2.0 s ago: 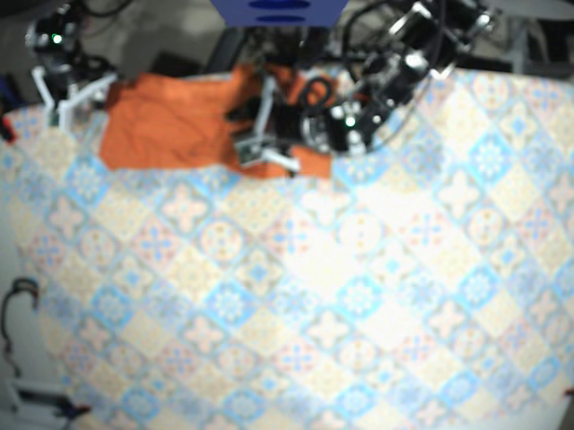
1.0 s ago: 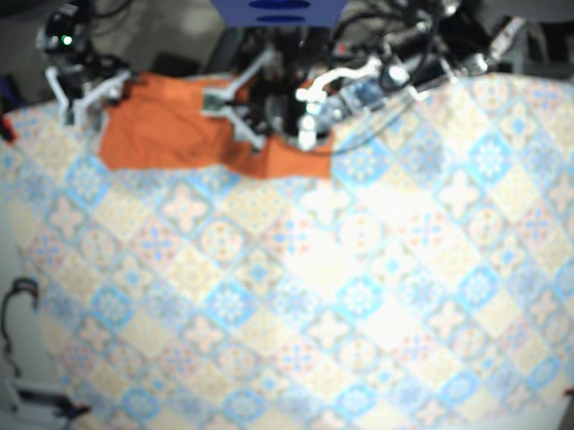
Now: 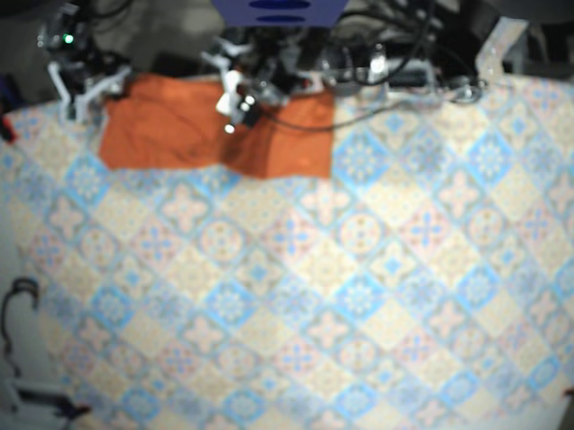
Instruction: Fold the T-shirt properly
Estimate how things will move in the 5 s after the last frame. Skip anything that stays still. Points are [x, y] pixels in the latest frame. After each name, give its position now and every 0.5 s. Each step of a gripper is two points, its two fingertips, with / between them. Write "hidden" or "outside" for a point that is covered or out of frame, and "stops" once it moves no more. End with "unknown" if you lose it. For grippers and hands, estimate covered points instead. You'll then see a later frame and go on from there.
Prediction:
robot's left gripper: [245, 104]/[265, 76] [227, 142]/[248, 113] [213, 151]/[234, 123] [221, 127]/[239, 97] [291, 206]/[284, 169] [316, 184]/[304, 150] [329, 182]/[316, 148] [358, 188]/[343, 155] [367, 188]/[350, 156] stops
robot's right gripper: [128, 88]/[103, 86] [127, 88]/[103, 85] [131, 94]/[106, 91] [131, 95]/[107, 92] [137, 83]/[113, 80] [143, 76]/[113, 78] [121, 110]/[89, 112] [127, 119]/[98, 118] [131, 124]/[106, 120] [148, 115]/[123, 110] [153, 119]/[134, 116]

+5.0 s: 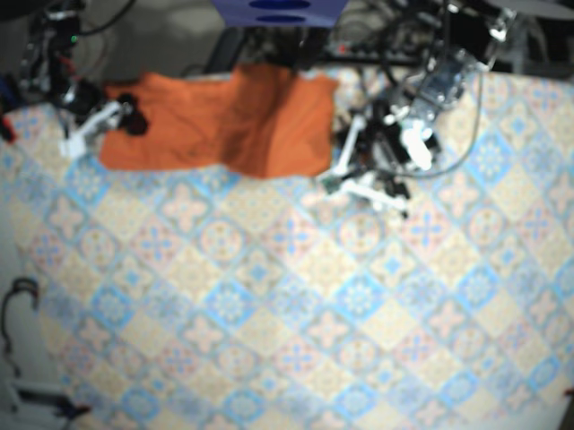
orange T-shirt: [221, 123] [221, 123] [227, 130] [249, 125] [257, 127] [265, 129] [276, 130] [284, 130] stops
robot's left gripper: [367, 188]/[351, 157] [367, 188]/[350, 156] [368, 189]/[351, 158] [389, 193]/[374, 161] [396, 179]/[381, 148] [397, 174]/[384, 143] [401, 164]/[388, 134] [401, 164]/[388, 134] [401, 161]/[388, 132] stops
robot's right gripper: [153, 119]/[134, 116] [145, 115]/[140, 115] [162, 145]/[158, 147] [225, 109]/[222, 112] [248, 130]/[245, 133] [244, 139]/[241, 143] [275, 140]/[273, 144] [288, 133]/[287, 137] [302, 128]/[301, 132] [294, 133]/[293, 137] [303, 132]/[301, 139]

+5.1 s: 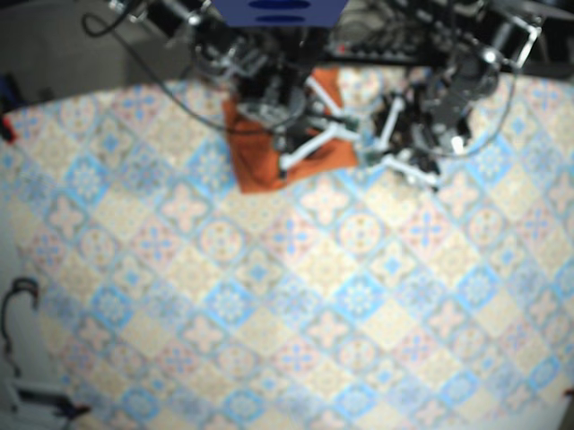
robot's right gripper: [307, 131]/[304, 142] [322, 141]/[317, 157] [296, 177]/[291, 193] [238, 209]/[230, 223] [246, 151]/[239, 165] [271, 125]/[268, 141] [258, 111]/[257, 126] [239, 140]/[239, 156] [282, 150]/[280, 167] [315, 159]/[313, 176] [314, 153]/[309, 168]

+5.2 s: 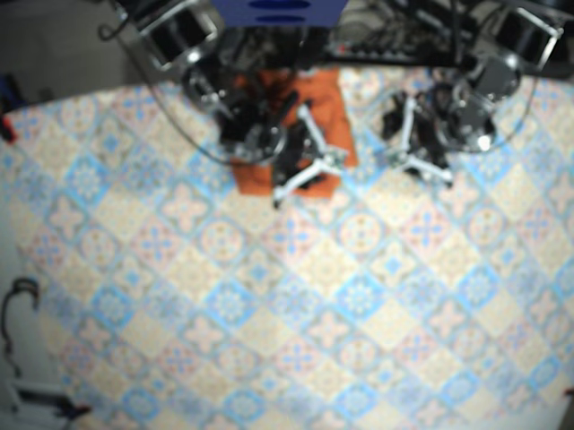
robot's left gripper: [408, 151]/[393, 123] [408, 151]/[394, 123] [455, 127]/[448, 100] [430, 136]/[430, 135] [393, 124]/[394, 123] [348, 161]/[348, 160] [268, 192]/[269, 191] [253, 195]/[254, 194] [328, 127]/[329, 126] [354, 104]/[355, 103] [359, 78]/[359, 77]
robot's right gripper: [322, 157]/[316, 172] [298, 182]/[291, 199] [231, 168]/[223, 183] [201, 183]/[191, 197] [203, 186]/[194, 199] [212, 192]/[203, 205] [211, 196]/[201, 208] [211, 194]/[201, 207] [212, 189]/[202, 201] [215, 189]/[204, 201] [215, 183]/[205, 195]

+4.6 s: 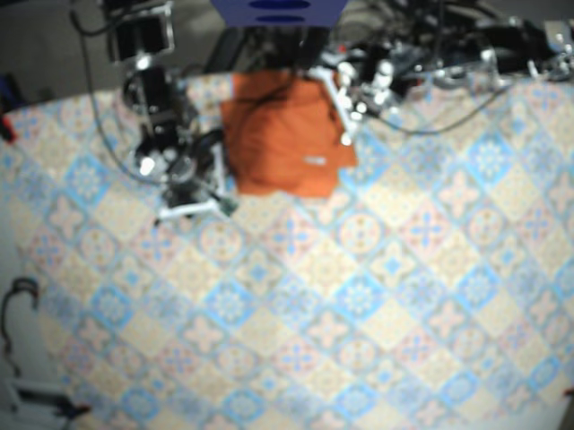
orange T-shirt: [287, 133] [287, 133] [287, 133] [287, 133] [287, 133] [287, 133] [288, 133] [293, 136] [303, 150] stops
robot's left gripper: [358, 97]/[359, 96] [355, 78]/[355, 77] [348, 75]/[349, 74] [324, 76]/[325, 75] [312, 75]/[313, 74] [318, 66]/[318, 65] [321, 68]/[322, 67] [329, 83]/[329, 82] [354, 134]/[354, 133] [357, 160]/[358, 159] [397, 146]/[397, 145]
robot's right gripper: [214, 188]/[203, 200] [216, 181]/[205, 193] [215, 170]/[204, 182] [214, 172]/[203, 184] [214, 175]/[204, 187] [214, 180]/[204, 192] [230, 180]/[220, 192] [251, 166]/[242, 179] [254, 162]/[246, 175] [256, 153]/[249, 167] [254, 157]/[247, 171]

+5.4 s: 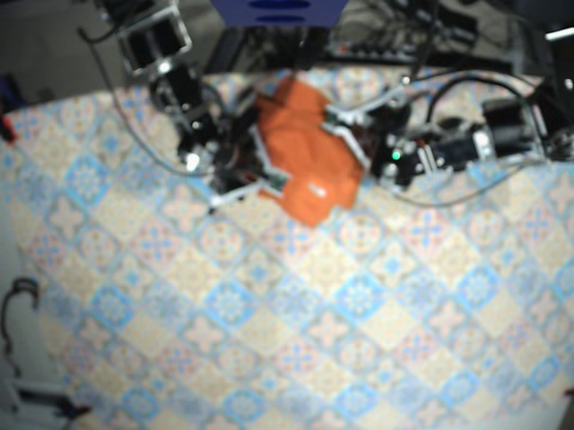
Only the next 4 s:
robot's left gripper: [385, 111]/[386, 111] [373, 96]/[374, 95] [374, 112]/[374, 111] [374, 116]/[374, 115] [373, 122]/[373, 121] [372, 137]/[372, 137] [374, 150]/[374, 149] [380, 153]/[380, 152] [378, 120]/[378, 119]
robot's right gripper: [254, 161]/[246, 174] [254, 160]/[247, 173] [256, 159]/[249, 173] [256, 159]/[249, 173] [256, 159]/[249, 173] [256, 159]/[249, 173] [258, 156]/[251, 170] [264, 150]/[258, 164] [264, 151]/[258, 164]

